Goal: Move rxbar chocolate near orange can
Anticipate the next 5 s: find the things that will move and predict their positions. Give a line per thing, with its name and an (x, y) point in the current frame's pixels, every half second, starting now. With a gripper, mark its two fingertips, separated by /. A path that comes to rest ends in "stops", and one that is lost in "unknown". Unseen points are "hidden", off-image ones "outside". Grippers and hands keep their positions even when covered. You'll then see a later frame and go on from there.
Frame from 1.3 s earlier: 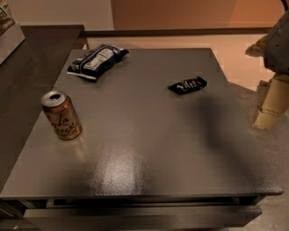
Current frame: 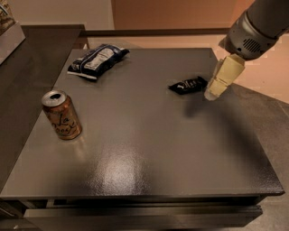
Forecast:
robot gripper with cream fingers: (209, 97)/(216, 70) (193, 100)/(201, 74) (178, 103)/(185, 79) (167, 104)/(175, 81) stops

